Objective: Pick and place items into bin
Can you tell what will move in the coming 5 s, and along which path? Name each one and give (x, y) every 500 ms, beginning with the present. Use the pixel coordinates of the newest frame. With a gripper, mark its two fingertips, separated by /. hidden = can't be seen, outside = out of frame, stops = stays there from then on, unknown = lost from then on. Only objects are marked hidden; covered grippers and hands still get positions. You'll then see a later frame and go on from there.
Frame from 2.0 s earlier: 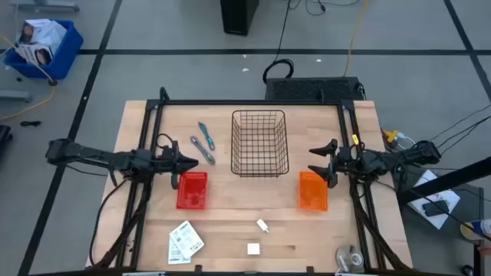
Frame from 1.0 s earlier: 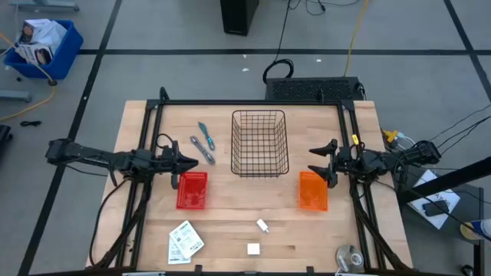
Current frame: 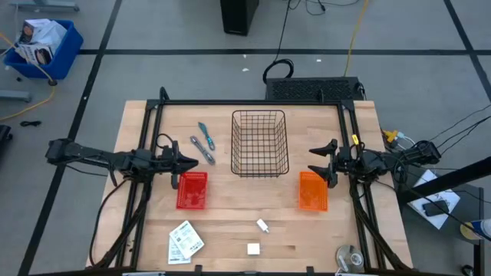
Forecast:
robot's left gripper: (199, 162)/(199, 164) (199, 162)/(199, 164) (199, 162)/(199, 164) (199, 162)/(199, 164) (199, 158)/(199, 160) (177, 139)/(175, 139) (188, 150)/(187, 150) (193, 204)/(192, 204) (180, 235)/(180, 235) (174, 251)/(175, 251) (177, 250)/(178, 251)
robot's right gripper: (307, 168)/(308, 153) (309, 166)/(307, 156) (325, 158)/(314, 154) (326, 156)/(311, 157) (302, 164)/(293, 162) (284, 170)/(278, 171) (279, 195)/(273, 193) (258, 213)/(261, 209) (239, 232)/(245, 226) (220, 244)/(227, 238) (210, 238)/(219, 234)

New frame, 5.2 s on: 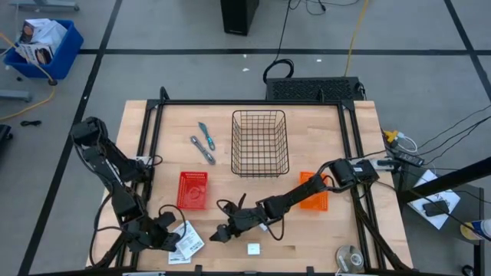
robot's left gripper: (174, 252)/(175, 252) (172, 253)/(173, 253) (176, 255)/(178, 255) (180, 252)/(181, 252) (182, 251)/(184, 252) (183, 252)/(184, 252) (185, 251)/(186, 251) (185, 250)/(186, 250) (184, 249)/(186, 250) (185, 251)/(186, 252) (189, 255)/(190, 255)
robot's right gripper: (210, 238)/(218, 234) (206, 239)/(214, 235) (209, 238)/(217, 233) (209, 237)/(217, 232) (210, 241)/(218, 236) (208, 248)/(216, 244) (204, 242)/(213, 237) (202, 239)/(210, 233) (200, 241)/(208, 235) (194, 249)/(202, 243) (196, 250)/(202, 245)

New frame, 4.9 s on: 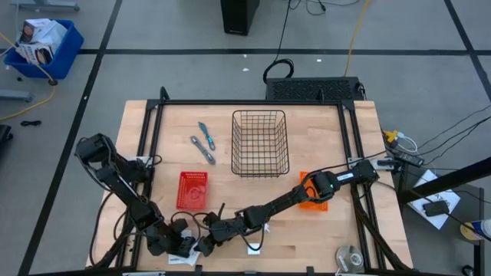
white printed label packet: (189, 247) (189, 248) (193, 248) (214, 224) (245, 196) (281, 183) (296, 192) (301, 193) (306, 194) stops
robot's left gripper: (188, 255)/(189, 256) (189, 254)/(190, 254) (202, 249)/(203, 249) (201, 230)/(200, 231) (197, 214)/(197, 215) (203, 209)/(202, 210) (206, 203)/(206, 204) (206, 203)/(206, 204) (206, 203)/(206, 204) (206, 202)/(206, 202) (206, 206)/(206, 207)
robot's right gripper: (195, 250)/(201, 244) (200, 250)/(201, 249) (203, 246)/(204, 245) (223, 225)/(224, 224) (257, 191)/(258, 189) (290, 190)/(291, 190) (311, 205)/(313, 204) (323, 202)/(325, 202) (319, 198)/(321, 197) (314, 200)/(321, 198) (293, 202)/(300, 197)

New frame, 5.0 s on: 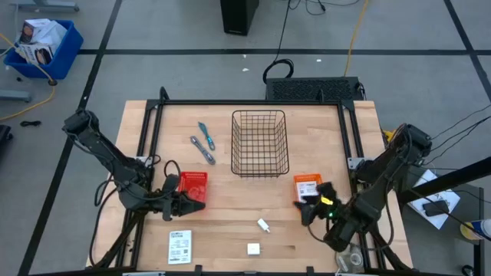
narrow white charger: (262, 225) (262, 225) (262, 225) (262, 225) (261, 225) (256, 224) (252, 216) (254, 174) (257, 138) (254, 142) (249, 152)
robot's left gripper: (206, 206)/(206, 207) (199, 227)/(199, 227) (201, 222)/(202, 222) (202, 221)/(202, 221) (203, 218)/(203, 219) (204, 218)/(204, 218) stops
robot's right gripper: (293, 202)/(300, 197) (261, 216)/(265, 208) (264, 227)/(269, 220) (260, 228)/(265, 221) (261, 229)/(266, 223) (257, 230)/(259, 227) (251, 221)/(253, 218) (253, 165)/(256, 162) (257, 137)/(260, 135) (252, 146)/(255, 145) (251, 155)/(254, 153)

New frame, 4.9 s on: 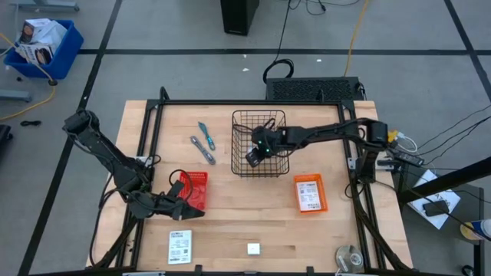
robot's right gripper: (251, 155)/(254, 153) (238, 149)/(243, 147) (222, 155)/(223, 153) (257, 236)/(255, 231) (262, 266)/(261, 254) (246, 259)/(247, 246) (258, 257)/(259, 244) (256, 251)/(254, 239) (254, 257)/(252, 245) (255, 255)/(254, 243) (252, 257)/(250, 246)

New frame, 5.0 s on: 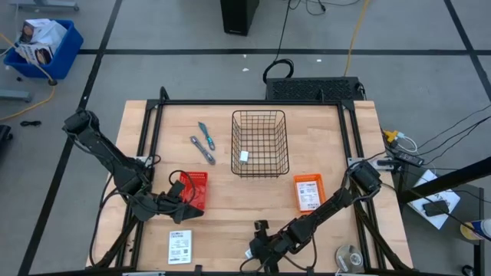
square white charger: (252, 252) (243, 238) (244, 196) (252, 149) (252, 140) (252, 148) stops
robot's left gripper: (205, 214)/(205, 214) (205, 213)/(205, 214) (207, 211)/(207, 211) (209, 206)/(210, 207) (210, 208)/(210, 208) (210, 208)/(210, 208) (213, 194)/(213, 194) (201, 142)/(201, 142) (203, 129)/(206, 128) (196, 144)/(203, 148) (199, 127)/(208, 128)
robot's right gripper: (252, 257)/(250, 246) (248, 248)/(248, 241) (242, 204)/(244, 198) (249, 145)/(253, 140) (253, 146)/(256, 142) (254, 148)/(260, 141) (248, 146)/(253, 140) (258, 156)/(261, 149) (264, 164)/(266, 156) (263, 157)/(266, 150) (262, 157)/(265, 150)

